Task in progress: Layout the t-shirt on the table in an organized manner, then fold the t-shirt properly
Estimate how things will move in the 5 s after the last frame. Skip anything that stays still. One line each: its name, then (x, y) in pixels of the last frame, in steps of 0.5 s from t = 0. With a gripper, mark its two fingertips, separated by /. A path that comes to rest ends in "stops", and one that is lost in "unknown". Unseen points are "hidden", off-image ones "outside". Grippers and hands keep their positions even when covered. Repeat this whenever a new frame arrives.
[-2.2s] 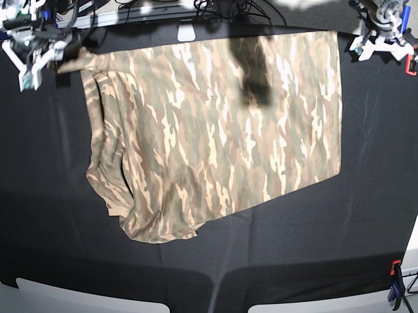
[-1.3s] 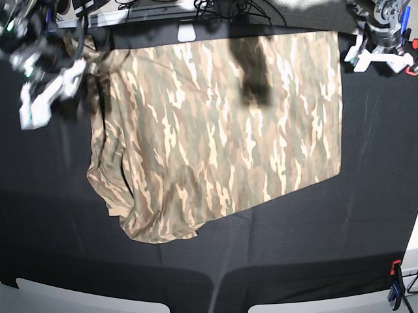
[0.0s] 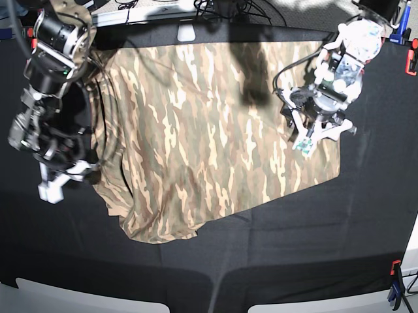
camouflage t-shirt: (208, 129) (208, 129) (197, 130) (169, 119) stops
robot's left gripper: (305, 131)/(287, 121) (305, 129)/(288, 119) (306, 128)/(288, 117) (302, 126)/(284, 116) (303, 123)/(285, 113) (308, 130)/(290, 119) (307, 167)/(287, 154) (292, 208)/(276, 194) (299, 189)/(286, 177) (289, 193)/(276, 183) (279, 183)/(276, 180)
robot's right gripper: (97, 180)/(87, 178) (88, 173)/(87, 173) (35, 155)/(35, 155) outside outside outside (91, 207)/(78, 215) (121, 197)/(109, 209) (110, 195)/(97, 206) (103, 193)/(89, 202) (95, 195)/(94, 195)

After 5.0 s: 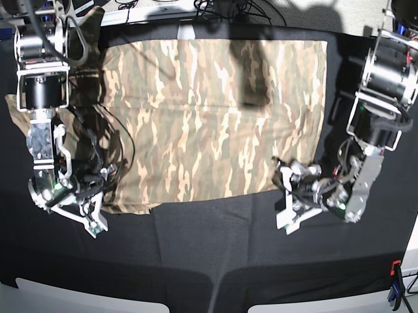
camouflage t-shirt: (168, 117) (168, 117) (168, 117) (168, 117) (168, 117) (168, 119) (159, 107) (148, 94) stops
robot's left gripper: (279, 183)/(276, 180) (286, 207)/(283, 205) (306, 203)/(292, 195) (305, 185)/(292, 181) (286, 184)/(280, 182) (279, 178)/(279, 178) (275, 130)/(275, 130) (277, 57)/(277, 57) (283, 52)/(278, 37) (272, 58)/(266, 35) (276, 134)/(262, 111)
robot's right gripper: (95, 195)/(94, 195) (95, 195)/(94, 195) (94, 193)/(93, 194) (94, 193)/(93, 193) (93, 193)/(93, 193) (103, 207)/(102, 207) (86, 171)/(86, 171) (53, 105)/(52, 105) (59, 83)/(43, 92) (87, 127)/(71, 135) (79, 72)/(65, 80)

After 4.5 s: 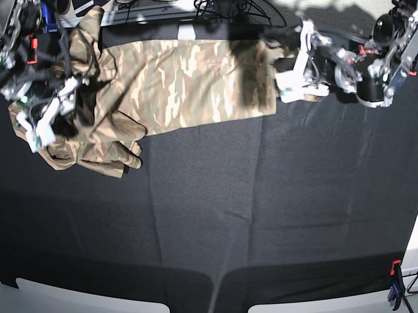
robot's left gripper: (272, 58)/(266, 35) (276, 134)/(262, 111) (278, 110)/(263, 98) (244, 89)/(233, 74) (243, 101)/(237, 93) (241, 97)/(240, 97) (242, 102)/(236, 95) stops
robot's right gripper: (87, 127)/(71, 135) (79, 72)/(65, 80) (84, 75)/(69, 84) (84, 75)/(69, 84) (84, 75)/(69, 84) (85, 79)/(70, 88) (88, 100)/(73, 109) (83, 133)/(68, 142) (75, 179)/(59, 185) (105, 168)/(92, 176) (98, 173)/(98, 173)

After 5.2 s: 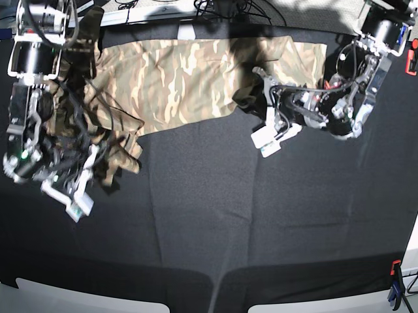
camouflage t-shirt: (147, 94) (150, 100) (150, 100) (150, 100) (150, 100) (151, 102) (170, 121) (174, 138) (173, 126) (172, 114) (172, 106)
robot's left gripper: (239, 102)/(237, 98) (240, 112)/(240, 112) (262, 123)/(246, 104) (248, 106)/(236, 86) (255, 109)/(248, 98) (246, 114)/(245, 113) (264, 187)/(263, 187) (278, 210)/(278, 210) (274, 120)/(273, 119) (280, 119)/(270, 110) (271, 146)/(255, 127)
robot's right gripper: (98, 180)/(97, 180) (98, 205)/(98, 205) (98, 202)/(98, 202) (98, 202)/(98, 202) (98, 202)/(98, 202) (99, 202)/(98, 202) (86, 239)/(86, 239) (76, 257)/(76, 257) (65, 161)/(65, 161) (48, 148)/(48, 148) (48, 148)/(48, 148)

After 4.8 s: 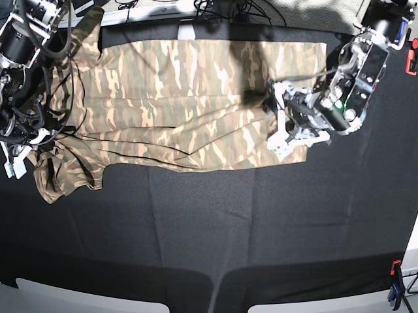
robot's left gripper: (283, 123)/(268, 108) (272, 157)/(257, 140) (276, 142)/(265, 129) (283, 134)/(273, 122) (264, 117)/(257, 108) (280, 148)/(273, 137) (292, 133)/(286, 125) (292, 121)/(285, 114) (296, 129)/(290, 121) (289, 120)/(283, 112) (285, 121)/(281, 116)

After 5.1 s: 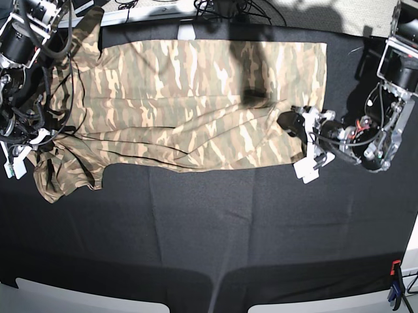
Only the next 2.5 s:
robot's left gripper: (285, 124)/(281, 119) (282, 125)/(282, 124) (279, 125)/(279, 124) (250, 125)/(250, 124) stops
robot's right gripper: (48, 148)/(48, 148) (52, 151)/(52, 151) (50, 103)/(50, 103) (51, 115)/(42, 115) (36, 148)/(26, 148) (47, 159)/(36, 159)

